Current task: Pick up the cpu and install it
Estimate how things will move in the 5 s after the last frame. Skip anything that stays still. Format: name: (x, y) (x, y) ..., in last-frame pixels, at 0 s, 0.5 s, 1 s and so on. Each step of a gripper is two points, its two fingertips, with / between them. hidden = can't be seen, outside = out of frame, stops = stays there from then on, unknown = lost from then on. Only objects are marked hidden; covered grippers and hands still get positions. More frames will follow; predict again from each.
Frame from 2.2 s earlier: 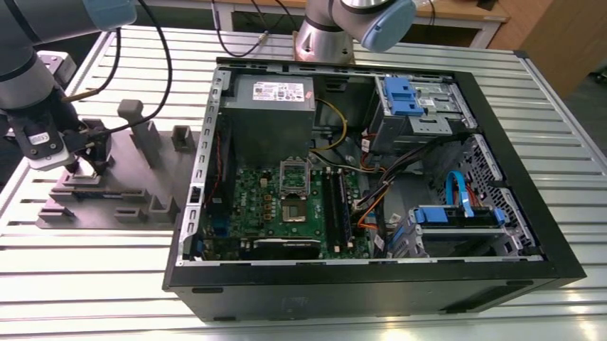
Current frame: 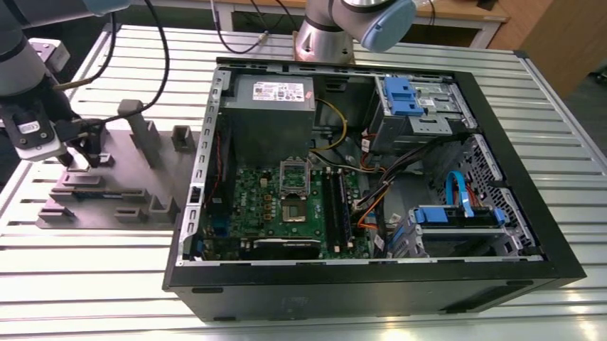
silver square CPU: (80, 162) (73, 155) (71, 153) (71, 152) (69, 151) (68, 149) (66, 147) stops
gripper: (96, 166)/(72, 165) (93, 162)/(68, 161) (88, 157)/(64, 156) (88, 157)/(63, 156) (87, 156)/(62, 155) (85, 153)/(60, 152) (84, 151)/(58, 150) stops

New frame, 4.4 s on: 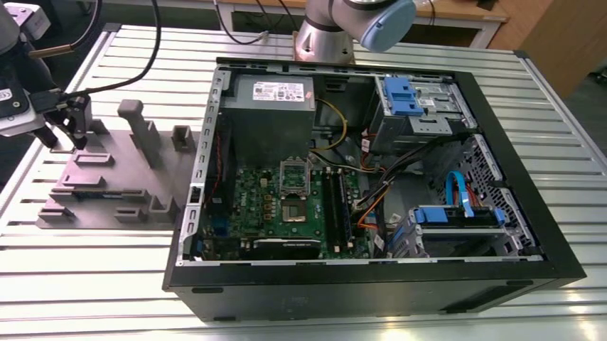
silver square CPU: (64, 144) (64, 144) (63, 142) (62, 141) (60, 140) (59, 139) (58, 137) stops
gripper: (82, 149)/(56, 148) (82, 148)/(56, 147) (81, 147)/(54, 146) (79, 145)/(53, 144) (79, 144)/(53, 143) (78, 144)/(52, 143) (77, 142)/(51, 141) stops

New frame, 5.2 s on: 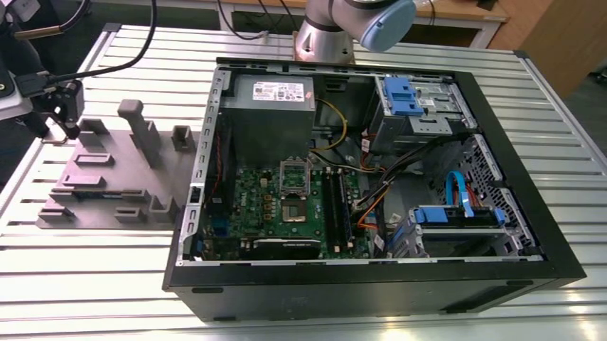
silver square CPU: (56, 134) (55, 132) (52, 129) (51, 127) (50, 126) (48, 125) (46, 123) (44, 121) stops
gripper: (75, 139)/(48, 138) (73, 137)/(46, 136) (71, 134)/(43, 133) (70, 133)/(42, 131) (69, 132)/(41, 131) (68, 130)/(40, 129) (66, 128)/(38, 127) (65, 126)/(36, 125) stops

